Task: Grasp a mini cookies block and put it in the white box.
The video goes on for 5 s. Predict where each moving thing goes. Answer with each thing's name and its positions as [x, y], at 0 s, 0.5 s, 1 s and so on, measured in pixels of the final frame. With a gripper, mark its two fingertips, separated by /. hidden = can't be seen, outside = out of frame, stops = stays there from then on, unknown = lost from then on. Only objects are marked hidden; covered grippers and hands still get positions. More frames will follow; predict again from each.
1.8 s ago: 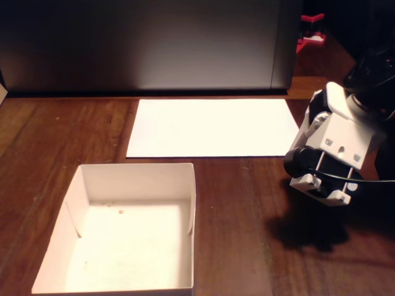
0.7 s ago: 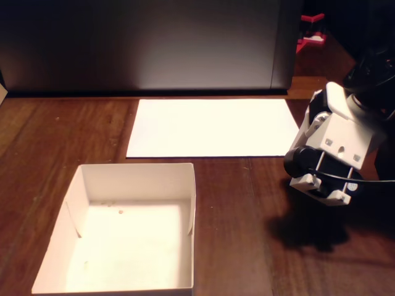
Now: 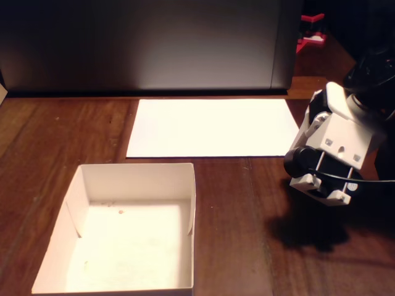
mini chocolate chip cookie: hidden [234, 98] [225, 122] [223, 127] stops
gripper: [299, 182]/[299, 182] [299, 182]/[299, 182] [299, 182]/[299, 182] [299, 182]/[299, 182] [299, 182]/[299, 182] [299, 182]/[299, 182] [291, 180]/[291, 180] [237, 134]/[237, 133] [229, 68]/[229, 67] [238, 54]/[237, 54] [245, 71]/[242, 68]

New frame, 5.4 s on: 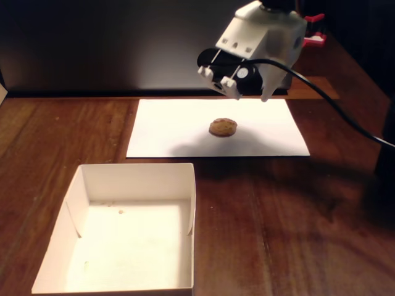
gripper: [244, 103]/[233, 95] [235, 113]/[210, 95] [236, 125]/[208, 108] [233, 138]/[204, 123] [233, 140]/[204, 127] [234, 141]/[205, 129] [233, 141]/[205, 130] [233, 141]/[205, 129] [226, 141]/[199, 128] [223, 143]/[200, 131] [223, 143]/[207, 134]

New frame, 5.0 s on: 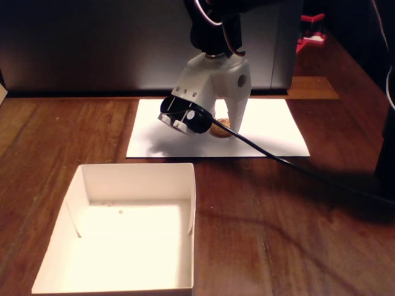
mini chocolate chip cookie: [222, 128] [222, 128] [222, 128] [219, 126] [208, 114] [182, 81] [157, 79] [147, 87] [144, 111] [135, 157] [128, 174]
gripper: [223, 143]/[207, 134] [219, 144]/[204, 135] [217, 144]/[201, 135] [216, 143]/[201, 134] [207, 127]/[192, 117] [177, 94]/[160, 81] [146, 91]/[123, 76] [124, 106]/[94, 90] [119, 145]/[82, 130] [123, 193]/[85, 183] [118, 207]/[82, 197]

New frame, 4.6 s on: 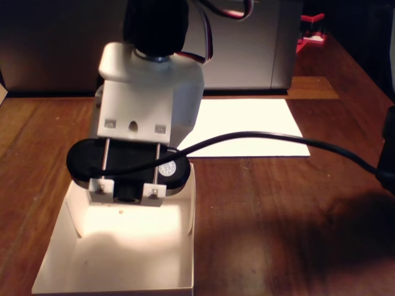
mini chocolate chip cookie: [133, 166] [127, 176] [114, 223] [111, 244] [114, 244] stops
gripper: [125, 200]/[88, 190] [119, 209]/[82, 199] [119, 207]/[58, 191] [119, 207]/[60, 192] [130, 195]/[130, 195] [150, 120]/[149, 120] [180, 60]/[179, 60] [210, 104]/[210, 104] [239, 136]/[239, 136] [262, 150]/[261, 150] [272, 160]/[271, 160]

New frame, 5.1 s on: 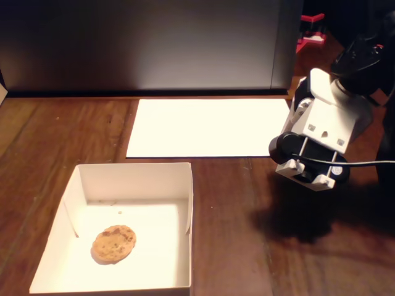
gripper: [273, 160]/[273, 160] [283, 168]/[283, 168] [299, 177]/[299, 176] stops

